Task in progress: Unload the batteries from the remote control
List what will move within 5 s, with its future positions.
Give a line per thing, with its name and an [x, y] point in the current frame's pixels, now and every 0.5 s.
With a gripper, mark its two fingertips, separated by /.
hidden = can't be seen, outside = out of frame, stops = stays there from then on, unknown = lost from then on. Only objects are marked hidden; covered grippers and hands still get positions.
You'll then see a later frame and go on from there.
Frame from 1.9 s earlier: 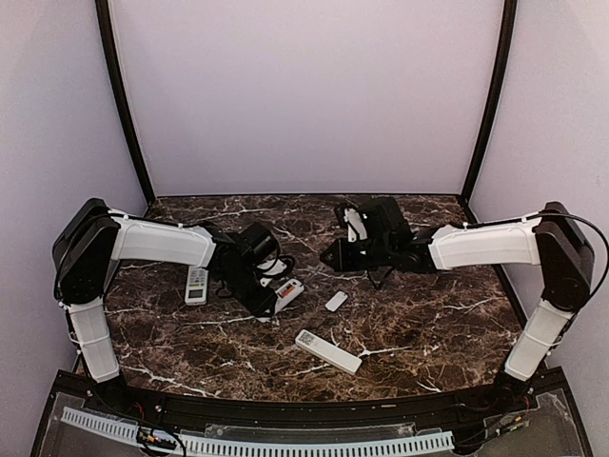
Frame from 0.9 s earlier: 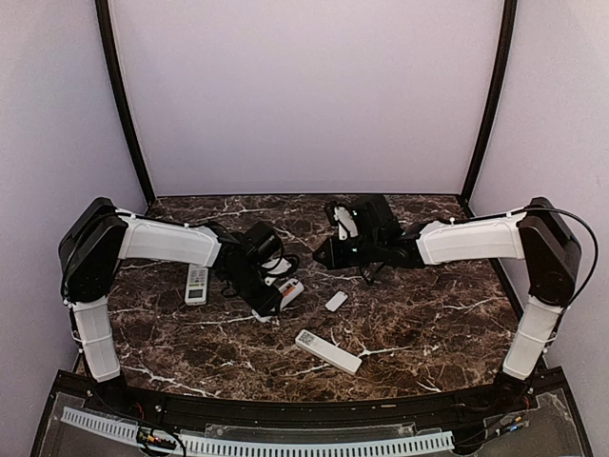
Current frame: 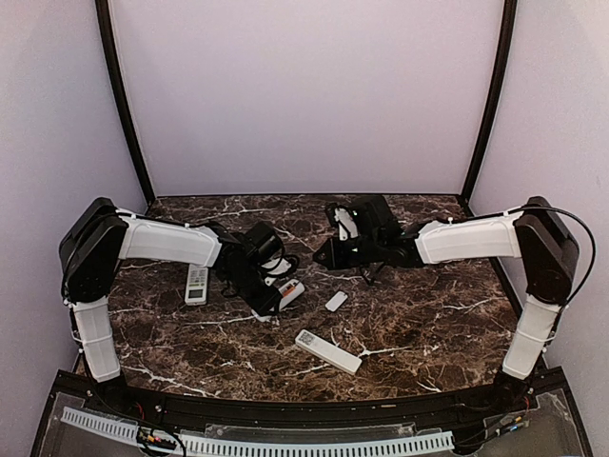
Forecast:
orange battery: [286, 290] [284, 287] [284, 287] [287, 289] [293, 292] [313, 300] [322, 303] stops
thin clear-handled screwdriver: [304, 267] [302, 265] [302, 265] [306, 267] [316, 272] [319, 271] [314, 270] stops
robot's right gripper: [314, 258]/[317, 258] [310, 257]/[313, 257] [311, 258]/[314, 258] [316, 261]/[319, 261] [327, 269]/[330, 269] [333, 267]/[336, 268] [324, 260]/[327, 261] [322, 260]/[325, 260] [321, 264]/[324, 264] stops

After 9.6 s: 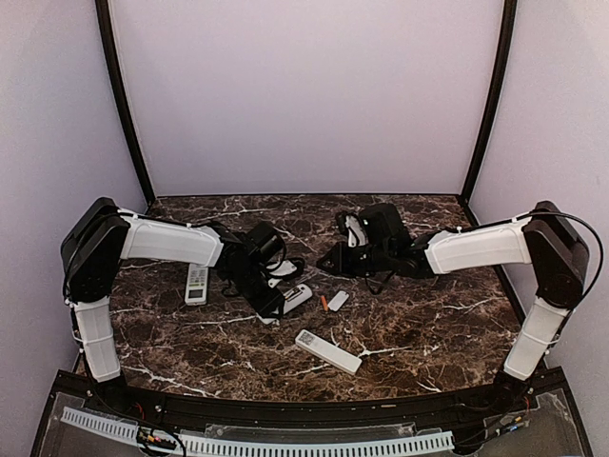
grey battery: [295, 294] [295, 294] [295, 294] [295, 294] [291, 300] [317, 316] [338, 320] [351, 322] [360, 323] stops
thin clear-handled screwdriver: [308, 276] [313, 274] [312, 275] [312, 276] [313, 287] [322, 294] [326, 291] [333, 285] [358, 271] [350, 272] [346, 275]
robot's left gripper: [271, 306]/[281, 317] [271, 306]/[281, 317] [271, 306]/[281, 317] [271, 306]/[281, 318] [271, 306]/[281, 318] [271, 306]/[281, 317] [271, 305]/[285, 321] [268, 302]/[286, 321] [282, 283]/[303, 297] [287, 279]/[309, 290] [286, 282]/[308, 292]
robot's right gripper: [319, 265]/[322, 265] [324, 264]/[327, 265] [322, 266]/[325, 266] [324, 269]/[327, 270] [321, 279]/[324, 280] [333, 287]/[336, 287] [337, 282]/[340, 282] [343, 276]/[346, 276] [368, 262]/[371, 263] [359, 264]/[362, 265] [356, 266]/[366, 271]

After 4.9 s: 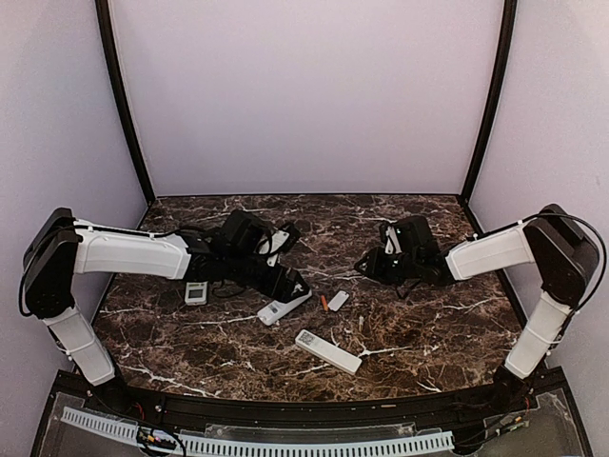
long white remote with QR label: [328, 351] [328, 351] [328, 351] [328, 351] [328, 351] [330, 352] [330, 352] [330, 349] [325, 335] [327, 298] [331, 284]
robot's left gripper: [286, 281]/[308, 291] [285, 282]/[307, 292] [295, 285]/[314, 297] [310, 321]/[324, 333] [311, 328]/[325, 341] [310, 343]/[323, 359] [304, 343]/[316, 361] [305, 347]/[312, 361] [302, 342]/[309, 355] [302, 296]/[311, 310] [304, 287]/[311, 302]
robot's right gripper: [356, 266]/[365, 270] [356, 267]/[377, 274] [364, 262]/[391, 269] [369, 258]/[397, 267] [371, 259]/[399, 267] [372, 260]/[399, 268] [373, 259]/[400, 268] [375, 255]/[402, 265] [381, 253]/[407, 262] [368, 277]/[388, 285] [357, 272]/[368, 283]

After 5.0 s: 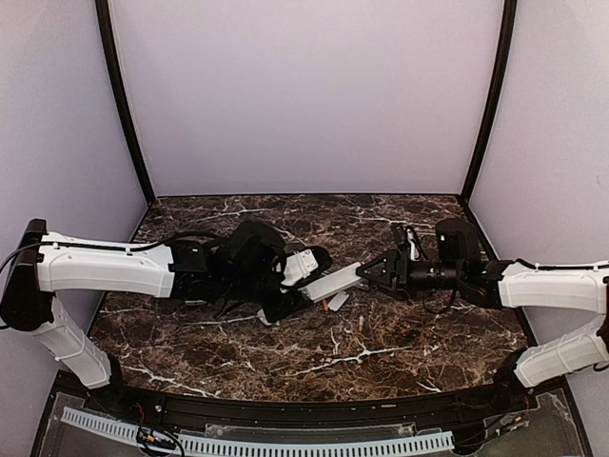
long white remote with QR label: [331, 284] [334, 283] [338, 277] [347, 255] [346, 231] [335, 215] [328, 211] [327, 216] [327, 221] [326, 223] [326, 226]
robot's left gripper: [303, 287]/[310, 303] [306, 289]/[313, 305] [307, 279]/[323, 311] [295, 242]/[311, 256] [290, 225]/[299, 225] [287, 219]/[292, 218] [293, 224]/[294, 220] [294, 224]/[294, 222] [297, 228]/[298, 226] stops
robot's right gripper: [357, 272]/[369, 284] [351, 269]/[355, 274] [357, 262]/[359, 266] [372, 240]/[375, 243] [375, 216]/[378, 220] [358, 196]/[360, 199] [353, 197]/[353, 199] [352, 197]/[353, 199] [356, 205]/[358, 209] [354, 214]/[360, 223] [352, 219]/[358, 227]

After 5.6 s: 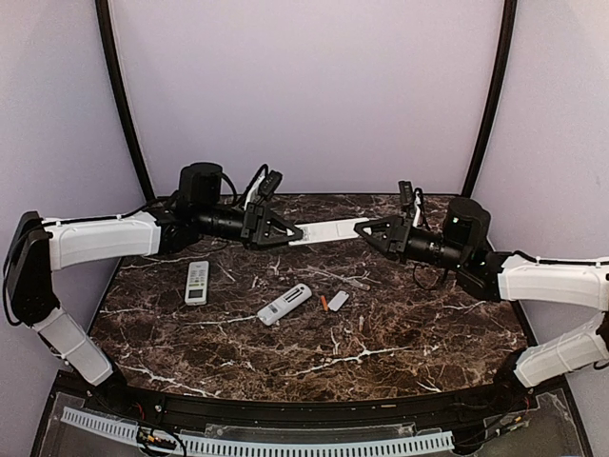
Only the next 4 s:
long white remote with QR label: [328, 231] [329, 234] [331, 238] [331, 239] [329, 240] [329, 242] [330, 244] stops
robot's left gripper: [300, 238]/[301, 236] [302, 241]/[303, 239] [302, 244]/[303, 242] [303, 245]/[303, 243] stops
robot's right gripper: [357, 227]/[360, 231] [362, 231]/[364, 234] [370, 226]/[374, 232] [364, 230]/[368, 236] [363, 231]/[365, 234] [365, 234]/[367, 237] [359, 241]/[364, 247] [361, 240]/[362, 243] [368, 241]/[371, 246]

